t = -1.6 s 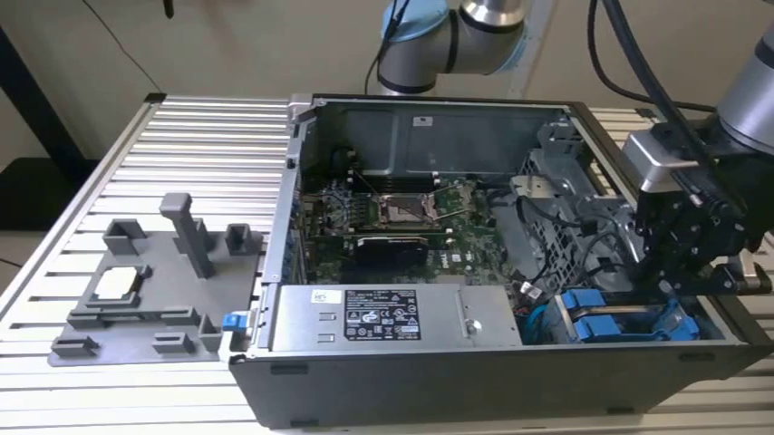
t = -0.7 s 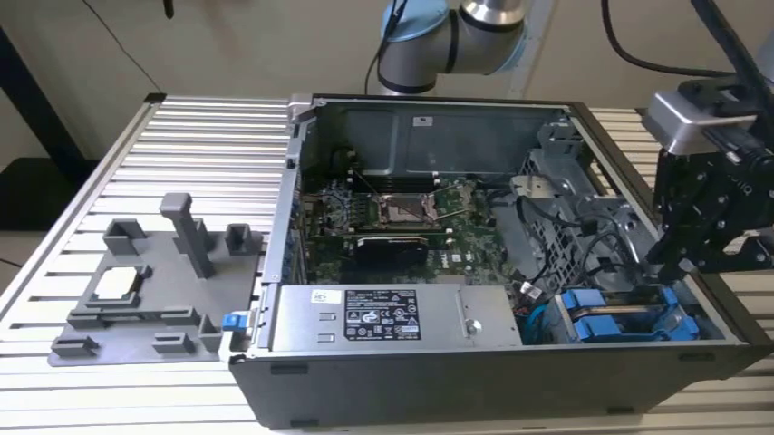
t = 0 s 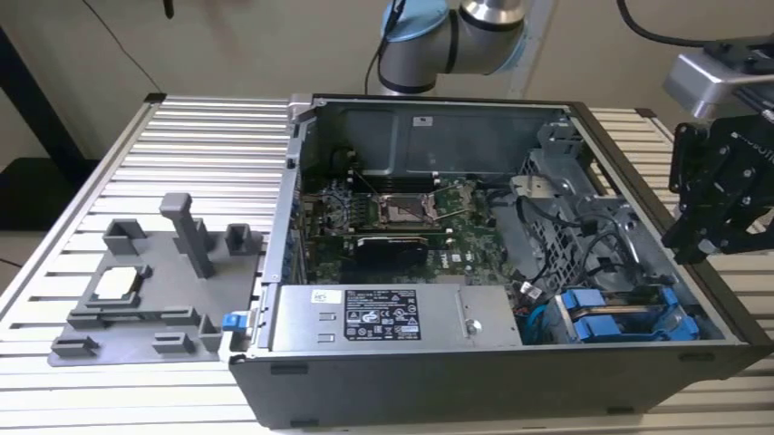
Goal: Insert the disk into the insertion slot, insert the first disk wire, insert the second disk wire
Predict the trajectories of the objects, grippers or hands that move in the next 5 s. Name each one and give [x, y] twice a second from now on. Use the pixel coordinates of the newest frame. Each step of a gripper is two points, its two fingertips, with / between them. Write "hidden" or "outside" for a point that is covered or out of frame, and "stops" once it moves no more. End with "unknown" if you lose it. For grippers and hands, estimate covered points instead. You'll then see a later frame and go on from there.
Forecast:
gripper: [676, 247]/[687, 262] [676, 246]/[688, 262] [674, 243]/[686, 258] [665, 231]/[676, 245] [658, 221]/[669, 235] [655, 218]/[665, 231] [648, 218]/[659, 231] [638, 217]/[648, 231] [622, 217]/[631, 231] [605, 218]/[614, 231] [593, 220]/[602, 233]

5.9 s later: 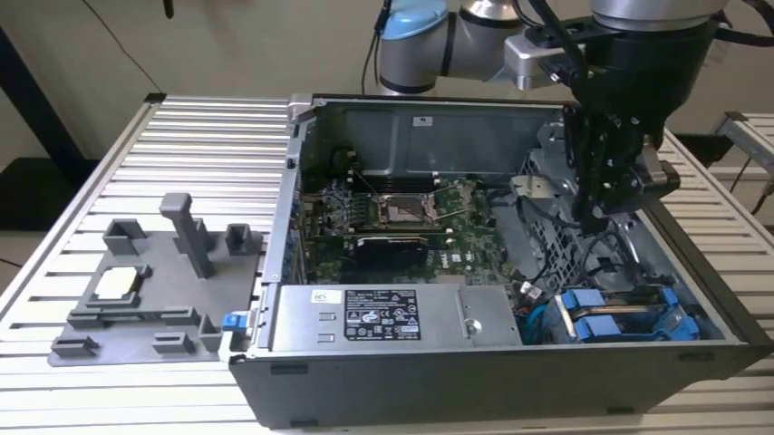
black disk cable: [561, 221] [561, 221] [561, 221] [561, 221] [560, 220] [560, 219] [560, 219] [560, 219] [563, 223] [566, 227] [573, 233]
gripper: [584, 220]/[592, 232] [581, 221]/[590, 233] [579, 223]/[587, 235] [578, 224]/[587, 235] [579, 225]/[586, 235] [581, 227]/[584, 232] [581, 228]/[584, 232] [581, 228]/[584, 232] [587, 234]/[590, 239] [598, 246]/[602, 250] [609, 259]/[613, 264]

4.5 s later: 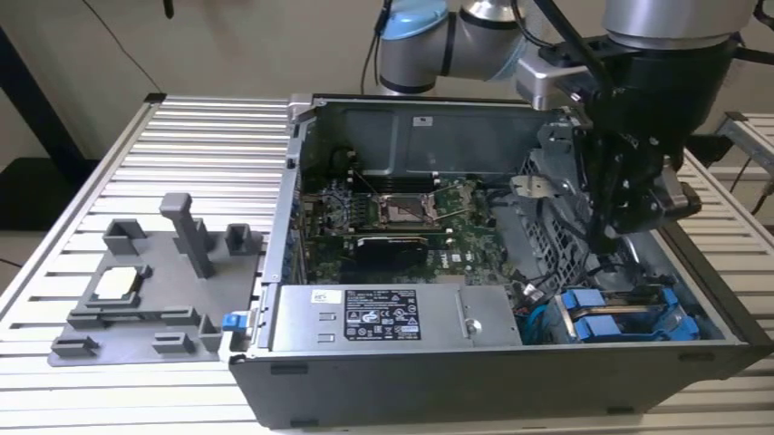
black disk cable: [566, 227] [573, 233] [579, 238] [578, 237] [576, 232] [573, 225] [574, 225] [576, 225] [579, 225] [582, 227] [585, 228]
gripper: [598, 246]/[602, 250] [609, 259]/[613, 264] [619, 274]/[623, 279] [621, 276]/[625, 282] [613, 264]/[617, 269] [607, 252]/[610, 258] [606, 246]/[609, 251] [609, 249]/[612, 254] [616, 251]/[619, 257] [629, 256]/[633, 262] [634, 263]/[637, 269]

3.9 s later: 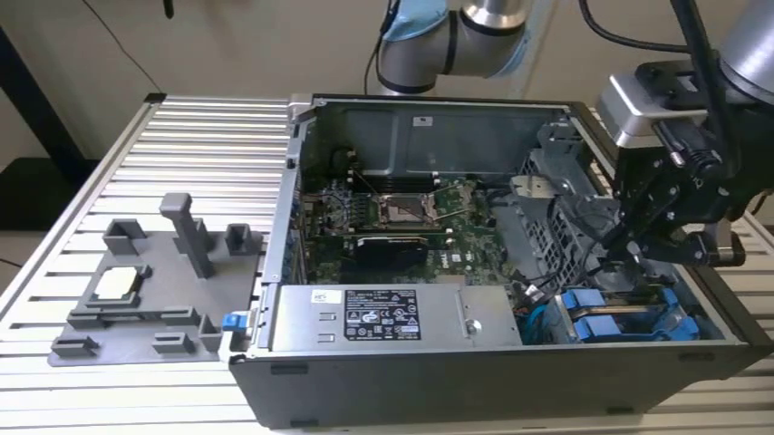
black disk cable: [578, 225] [581, 226] [584, 228] [587, 230] [590, 231] [591, 232] stops
gripper: [614, 250]/[617, 256] [628, 255]/[631, 261] [634, 262]/[637, 268] [634, 263]/[637, 269] [634, 263]/[637, 269] [634, 263]/[637, 269] [633, 264]/[636, 271] [629, 266]/[632, 272] [629, 269]/[632, 276] [630, 274]/[633, 280] [628, 278]/[631, 285]

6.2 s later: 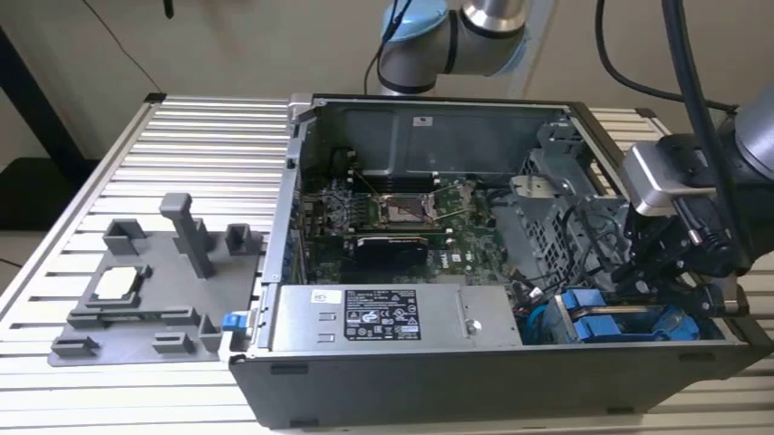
gripper: [624, 284]/[627, 290] [623, 285]/[626, 291] [624, 286]/[626, 292] [624, 289]/[627, 295] [622, 289]/[626, 298] [620, 283]/[628, 303] [625, 275]/[634, 296] [635, 263]/[645, 284] [646, 249]/[657, 271] [650, 245]/[661, 266] [652, 249]/[658, 262]

